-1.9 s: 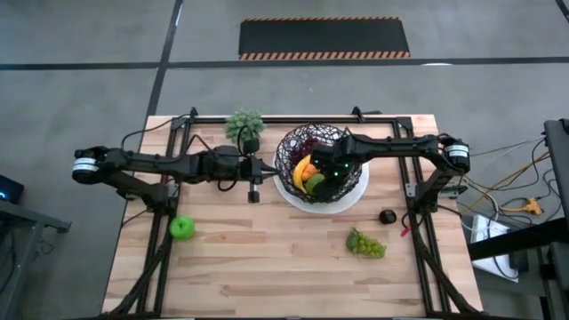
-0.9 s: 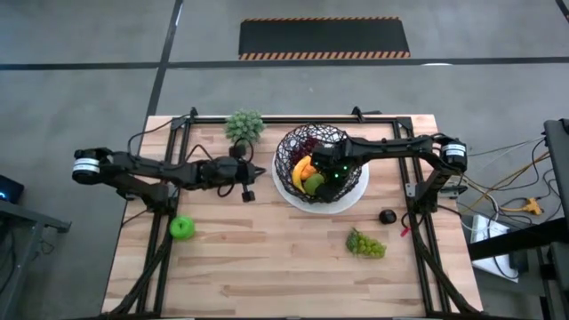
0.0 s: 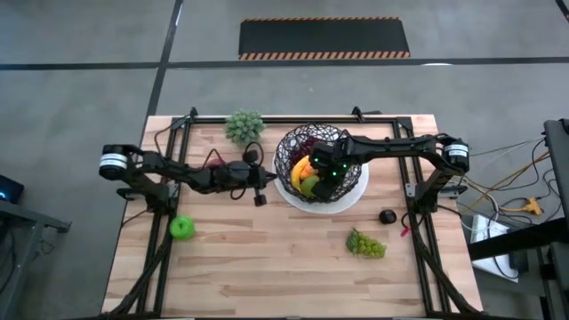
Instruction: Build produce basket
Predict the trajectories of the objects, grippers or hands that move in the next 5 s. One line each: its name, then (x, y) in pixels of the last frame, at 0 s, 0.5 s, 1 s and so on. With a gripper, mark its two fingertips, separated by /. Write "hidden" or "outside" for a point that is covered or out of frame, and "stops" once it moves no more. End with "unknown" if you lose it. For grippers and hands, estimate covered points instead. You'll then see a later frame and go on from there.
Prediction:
robot's left gripper: (277, 176)/(277, 176) (281, 178)/(281, 178) (281, 179)/(281, 179) (281, 179)/(281, 180) (281, 180)/(281, 180) (281, 180)/(281, 180) (281, 180)/(281, 180) (281, 179)/(281, 180) (279, 179)/(279, 180) (275, 185)/(275, 185) (258, 186)/(258, 186)
robot's right gripper: (322, 186)/(322, 186) (315, 183)/(315, 183) (306, 171)/(306, 171) (311, 180)/(311, 180) (310, 182)/(310, 182) (313, 174)/(313, 174) (314, 175)/(314, 175) (311, 175)/(311, 175) (313, 169)/(313, 169) (314, 169)/(314, 169) (318, 190)/(318, 190)

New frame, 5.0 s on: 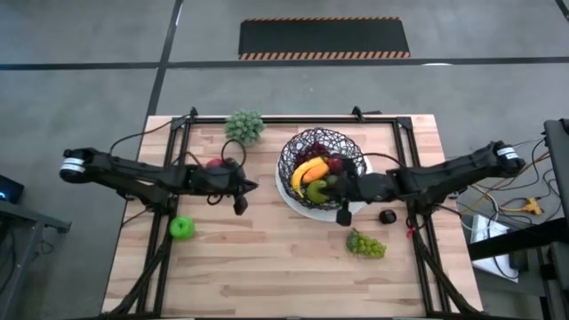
red pomegranate: (216, 169) (216, 169) (216, 169) (216, 169) (216, 169) (216, 169) (216, 169) (212, 170) (241, 173) (276, 171) (291, 170)
robot's left gripper: (258, 186)/(258, 186) (226, 168)/(226, 168) (208, 167)/(214, 176) (208, 160)/(218, 178) (210, 159)/(220, 176) (212, 160)/(221, 178) (213, 161)/(220, 175) (210, 160)/(217, 175) (233, 165)/(238, 182) (271, 160)/(274, 178) (295, 162)/(298, 180)
robot's right gripper: (318, 190)/(318, 190) (322, 191)/(322, 191) (321, 192)/(321, 192) (321, 192)/(321, 192) (321, 192)/(321, 192) (321, 193)/(321, 193) (322, 193)/(322, 193) (322, 193)/(322, 193) (324, 194)/(324, 194) (332, 198)/(332, 198) (334, 198)/(334, 198)

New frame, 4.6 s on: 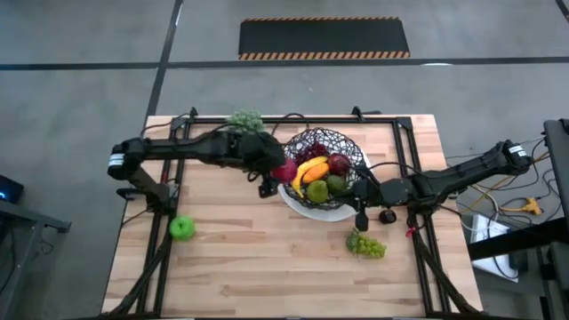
red pomegranate: (284, 170) (293, 171) (302, 172) (302, 167) (301, 162) stops
robot's left gripper: (279, 160)/(282, 178) (295, 162)/(298, 180) (298, 161)/(302, 178) (296, 157)/(300, 173) (296, 155)/(301, 174) (295, 158)/(297, 180) (282, 158)/(285, 181) (275, 153)/(279, 176) stops
robot's right gripper: (333, 198)/(333, 198) (334, 198)/(334, 198) (334, 198)/(334, 198) (334, 198)/(334, 198) (332, 197)/(332, 197) (323, 191)/(323, 191) (313, 170)/(313, 170) (298, 156)/(298, 156) (290, 153)/(290, 153) (292, 148)/(292, 148) (297, 151)/(297, 151)

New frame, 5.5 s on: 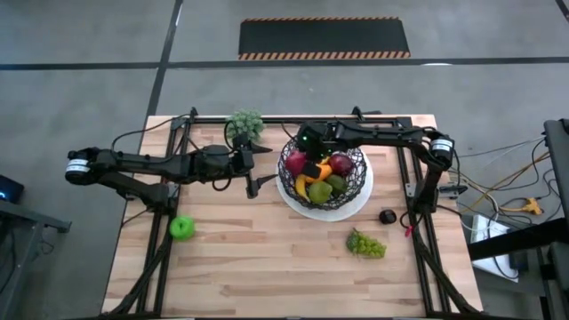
red pomegranate: (297, 163) (297, 163) (297, 163) (295, 171) (293, 177) (293, 181) (291, 185) (291, 183) stops
yellow banana: (306, 176) (306, 176) (306, 176) (307, 180) (305, 185) (304, 189) (303, 190) (304, 187) (306, 181) stops
oblong orange fruit: (319, 173) (319, 173) (319, 173) (318, 177) (316, 180) stops
robot's left gripper: (272, 151)/(277, 174) (272, 151)/(277, 174) (272, 151)/(277, 174) (272, 151)/(277, 174) (273, 151)/(277, 174) (264, 184)/(263, 205) (272, 178)/(275, 198) (275, 175)/(280, 194) (274, 174)/(280, 193) (273, 174)/(279, 194) (267, 185)/(270, 207)
robot's right gripper: (306, 154)/(306, 154) (305, 157)/(305, 156) (297, 146)/(297, 145) (297, 159)/(297, 159) (294, 167)/(294, 167) (293, 173)/(293, 172) (291, 182)/(291, 182) (290, 185)/(291, 185) (293, 189)/(293, 189) (295, 183)/(295, 183) (307, 186)/(307, 186)

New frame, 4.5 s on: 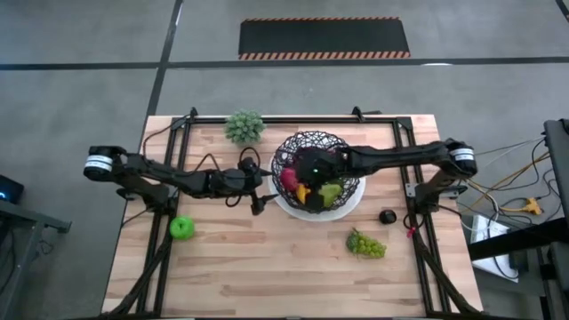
robot's left gripper: (273, 175)/(278, 194) (266, 187)/(268, 208) (205, 206)/(217, 223) (179, 218)/(186, 236) (175, 219)/(182, 231) (180, 225)/(181, 228) (196, 224)/(196, 225) (185, 223)/(189, 226) (176, 217)/(186, 224) (180, 219)/(187, 224) (186, 221)/(186, 221)
robot's right gripper: (296, 182)/(296, 182) (308, 186)/(308, 186) (314, 188)/(314, 188) (312, 190)/(312, 190) (313, 191)/(313, 191) (313, 191)/(313, 191) (315, 194)/(315, 194) stops

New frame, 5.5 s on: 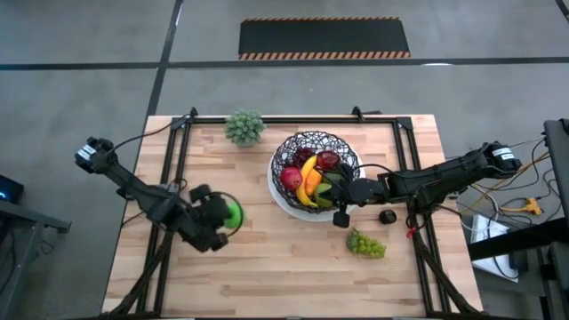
green apple: (230, 215) (271, 195) (297, 165) (296, 159) stops
robot's left gripper: (229, 216)/(229, 216) (267, 193)/(267, 193) (295, 164)/(295, 164) (295, 153)/(295, 153) (295, 151)/(295, 156) (293, 147)/(293, 154) (293, 175)/(292, 183) (284, 185)/(282, 194) stops
robot's right gripper: (318, 196)/(318, 196) (325, 201)/(325, 201) (334, 203)/(334, 203) (333, 203)/(333, 203) (333, 202)/(333, 202) (333, 206)/(333, 206) (339, 230)/(339, 230) (357, 255)/(357, 255) (354, 258)/(356, 248) (350, 253)/(352, 242) (348, 245)/(349, 242)

